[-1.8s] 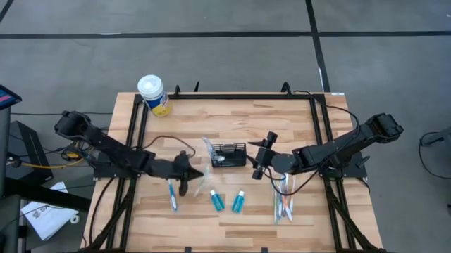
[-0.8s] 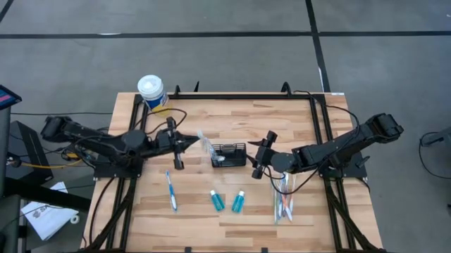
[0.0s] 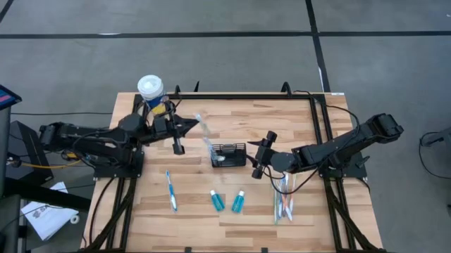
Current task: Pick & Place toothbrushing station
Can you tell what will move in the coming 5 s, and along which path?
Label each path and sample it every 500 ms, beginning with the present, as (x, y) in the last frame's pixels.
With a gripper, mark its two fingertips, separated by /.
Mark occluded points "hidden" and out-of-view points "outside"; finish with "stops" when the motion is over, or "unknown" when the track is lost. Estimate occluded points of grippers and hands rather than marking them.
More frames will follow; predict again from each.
green and white toothbrush: (204, 129) (218, 139) (218, 141) (214, 147) (212, 152) stops
robot's left gripper: (199, 121)/(199, 121) (217, 133)/(217, 133) (216, 135)/(216, 135) (211, 143)/(211, 143) (209, 144)/(209, 144) (209, 143)/(209, 151) (201, 140)/(202, 149) (189, 159)/(190, 166) (174, 165)/(176, 171) (170, 167)/(173, 172) (160, 171)/(165, 174)

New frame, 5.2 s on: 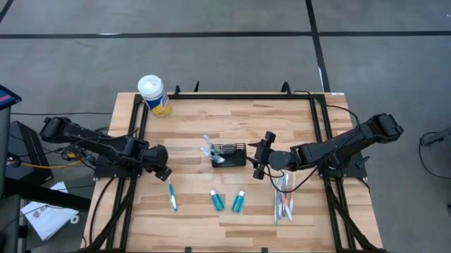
blue and white toothbrush: (171, 191) (172, 190) (179, 186) (187, 182) (193, 174) (196, 154) (197, 140) (202, 133) (210, 134) (213, 139) (216, 143)
robot's left gripper: (160, 171)/(165, 174) (162, 172)/(167, 176) (169, 172)/(173, 176) (182, 171)/(182, 171) (196, 157)/(196, 157) (193, 141)/(193, 141) (190, 124)/(190, 124) (197, 120)/(197, 120) (204, 120)/(204, 120) (210, 125)/(210, 125) (213, 129)/(213, 129)

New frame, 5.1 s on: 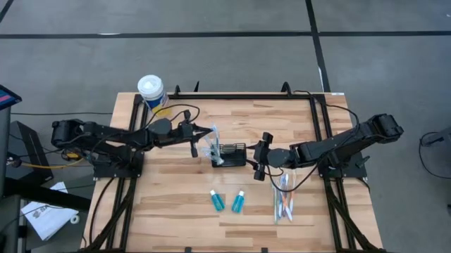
blue and white toothbrush: (217, 143) (216, 152) (217, 156) stops
robot's left gripper: (213, 130)/(213, 130) (212, 147)/(212, 147) (212, 153)/(212, 153) (205, 140)/(205, 148) (203, 139)/(203, 148) (200, 142)/(201, 151) stops
robot's right gripper: (244, 159)/(246, 148) (244, 159)/(246, 148) (244, 159)/(246, 149) (244, 159)/(246, 149) (242, 160)/(244, 150) (238, 156)/(240, 145) (229, 154)/(232, 144) (225, 151)/(226, 141) (217, 158)/(217, 149) (218, 155)/(218, 146) (220, 146)/(220, 140)

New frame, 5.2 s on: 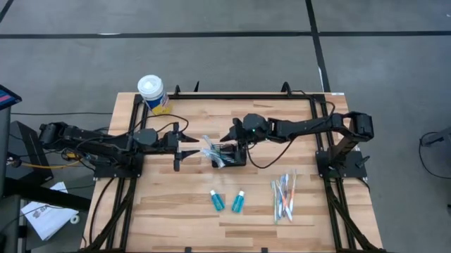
green and white toothbrush: (213, 155) (213, 155) (213, 155) (213, 155) (213, 155) (213, 155) (213, 155) (212, 152) (209, 148) (207, 144) (203, 140)
robot's left gripper: (199, 141)/(200, 150) (199, 143)/(199, 151) (196, 144)/(196, 152) (196, 147)/(196, 154) (200, 147)/(201, 154) (200, 147)/(201, 154) (201, 151)/(201, 151) (201, 147)/(201, 147) (194, 139)/(194, 139) (193, 134)/(193, 134) (187, 132)/(187, 132)

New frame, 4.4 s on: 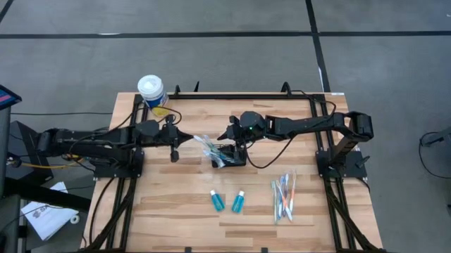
green and white toothbrush: (207, 145) (204, 141) (201, 137) (202, 138) (208, 144) (214, 151) stops
robot's left gripper: (193, 136)/(193, 136) (188, 134)/(188, 134) (185, 129)/(185, 129) (187, 125)/(187, 125) (195, 128)/(195, 128) (194, 121)/(195, 130) (196, 125)/(196, 135) (197, 137)/(198, 146) (193, 134)/(195, 143) (190, 125)/(193, 133) (191, 123)/(194, 132)
robot's right gripper: (218, 149)/(217, 140) (217, 149)/(217, 140) (217, 148)/(216, 139) (216, 148)/(216, 139) (216, 148)/(215, 138) (216, 148)/(215, 138) (215, 148)/(215, 139) (219, 150)/(219, 140) (228, 144)/(228, 134) (224, 145)/(223, 137) (222, 139)/(222, 131)

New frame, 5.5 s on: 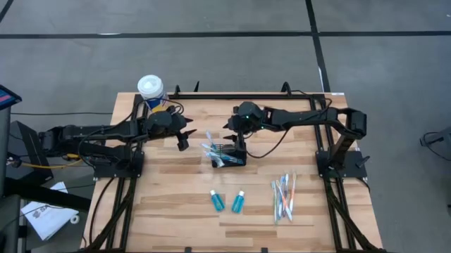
robot's left gripper: (193, 121)/(196, 129) (192, 121)/(196, 129) (193, 123)/(196, 131) (194, 124)/(196, 133) (193, 125)/(196, 133) (193, 125)/(196, 133) (193, 124)/(195, 133) (193, 125)/(195, 133) (193, 125)/(195, 134) (199, 134)/(200, 142) (200, 136)/(201, 144)
robot's right gripper: (223, 138)/(223, 129) (223, 147)/(222, 138) (220, 158)/(218, 150) (214, 159)/(212, 151) (216, 158)/(215, 153) (216, 158)/(214, 149) (216, 153)/(215, 150) (213, 149)/(213, 149) (212, 151)/(211, 145) stops

